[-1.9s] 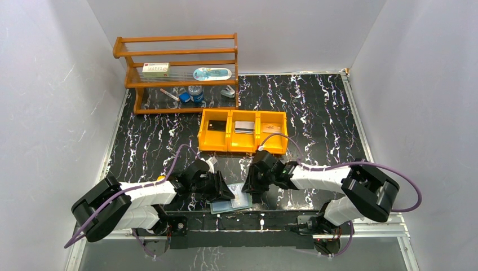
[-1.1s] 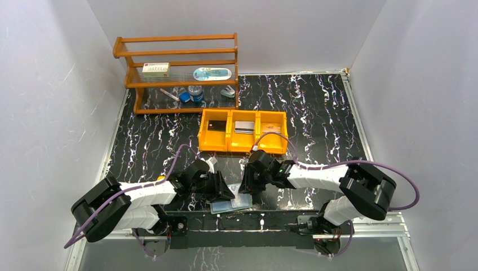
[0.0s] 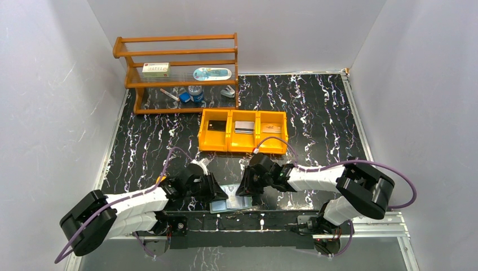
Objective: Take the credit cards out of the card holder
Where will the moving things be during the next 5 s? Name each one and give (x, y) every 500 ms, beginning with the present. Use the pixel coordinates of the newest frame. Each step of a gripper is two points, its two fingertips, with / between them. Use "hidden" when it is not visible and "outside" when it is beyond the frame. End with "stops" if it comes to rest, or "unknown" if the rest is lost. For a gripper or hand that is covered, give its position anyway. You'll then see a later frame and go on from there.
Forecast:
silver credit card: (235, 197) (235, 197) (233, 197) (232, 197) (231, 197) (228, 196) (225, 196) (224, 192) (219, 185) (214, 173) (222, 169)
left gripper: (228, 197)/(224, 200) (231, 197)/(227, 200) (228, 197)/(226, 199) (229, 198)/(226, 199) (228, 198)/(226, 199) (225, 197)/(224, 198) (223, 196)/(221, 197) (223, 193)/(221, 194) (219, 186)/(216, 188) (214, 173)/(212, 175) (220, 170)/(219, 172)
right gripper: (236, 194)/(243, 196) (235, 194)/(243, 196) (234, 194)/(242, 197) (234, 195)/(241, 197) (234, 195)/(241, 197) (233, 195)/(241, 197) (234, 193)/(241, 196) (230, 192)/(238, 194) (232, 189)/(240, 191) (242, 176)/(250, 181) (242, 168)/(252, 174)

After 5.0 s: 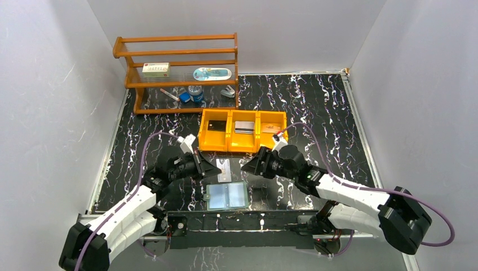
silver credit card: (223, 170) (229, 168) (230, 166) (233, 164) (242, 148) (247, 133) (246, 127) (242, 128) hidden hidden hidden
left gripper: (222, 171)/(220, 172) (227, 168)/(225, 170) (227, 166)/(226, 168) (224, 164)/(221, 168) (205, 156)/(197, 168) (200, 155)/(196, 168) (198, 154)/(195, 167) stops
right gripper: (241, 168)/(251, 174) (233, 166)/(237, 169) (232, 165)/(234, 167) (234, 164)/(236, 165) (242, 148)/(244, 150) (246, 133)/(249, 136) (244, 127)/(246, 129) (237, 127)/(240, 129) (234, 126)/(237, 129) stops

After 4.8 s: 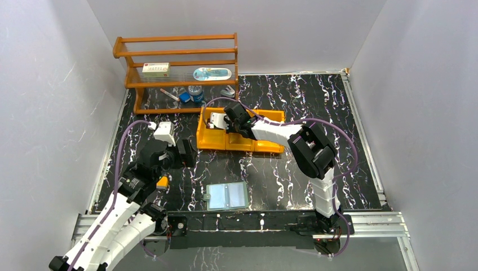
left gripper: (196, 154)/(193, 167) (196, 154)/(193, 167) (197, 155)/(194, 168) (206, 165)/(198, 174) (214, 179)/(201, 182) (215, 186)/(204, 188) (213, 191)/(205, 193) stops
right gripper: (232, 127)/(235, 130) (232, 127)/(236, 130) (233, 131)/(239, 138) (234, 161)/(243, 166) (234, 188)/(244, 190) (235, 190)/(244, 192) (232, 189)/(241, 192) (234, 189)/(242, 191) (236, 192)/(243, 192) (231, 191)/(238, 192) (220, 192)/(226, 193)

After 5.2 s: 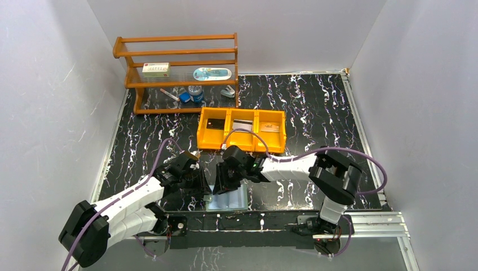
light blue card holder: (226, 197) (226, 197) (225, 197) (224, 198) (221, 199) (218, 199) (216, 200) (218, 200) (220, 200) (222, 200) (224, 199)
right gripper: (213, 193)/(220, 194) (217, 188)/(226, 189) (227, 191)/(234, 192) (234, 194)/(241, 195) (225, 194)/(233, 194) (217, 194)/(225, 194) (215, 192)/(223, 192) (219, 192)/(228, 192) (223, 192)/(232, 192) (227, 192)/(236, 192) (228, 192)/(237, 193)

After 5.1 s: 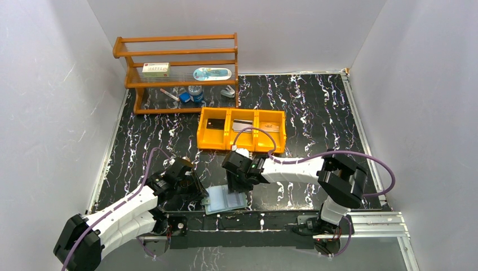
left gripper: (208, 195)/(202, 198) (208, 195)/(202, 198) (208, 196)/(203, 199) (209, 196)/(204, 199) (209, 196)/(204, 199) (209, 196)/(204, 199) (208, 196)/(204, 199) (209, 196)/(204, 199) (209, 194)/(203, 197) (210, 189)/(203, 193) (219, 193)/(210, 194)
right gripper: (229, 192)/(237, 193) (230, 193)/(237, 194) (225, 194)/(233, 194) (225, 193)/(234, 194) (229, 193)/(238, 193) (228, 194)/(237, 194) (228, 194)/(236, 195) (220, 195)/(229, 196) (215, 198)/(223, 197) (220, 198)/(228, 197) (224, 198)/(231, 199)

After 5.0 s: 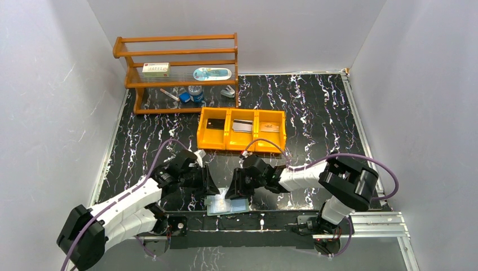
pale grey credit card: (220, 201) (222, 201) (223, 201) (227, 200) (228, 200) (228, 200) (227, 199) (227, 198) (230, 197) (236, 192) (240, 179)
left gripper: (220, 193)/(211, 195) (217, 199)/(211, 200) (218, 200)/(211, 201) (218, 198)/(211, 200) (219, 197)/(213, 198) (225, 200)/(220, 201) (225, 200)/(219, 201) (223, 200)/(217, 202) (225, 200)/(220, 201) (224, 196)/(217, 198) (230, 198)/(223, 200)
right gripper: (225, 198)/(231, 199) (225, 198)/(229, 200) (226, 198)/(229, 200) (230, 197)/(233, 199) (230, 198)/(233, 200) (229, 198)/(232, 199) (230, 198)/(232, 199) (230, 196)/(232, 197) (229, 195)/(231, 196) (236, 190)/(238, 192) (239, 177)/(241, 179)

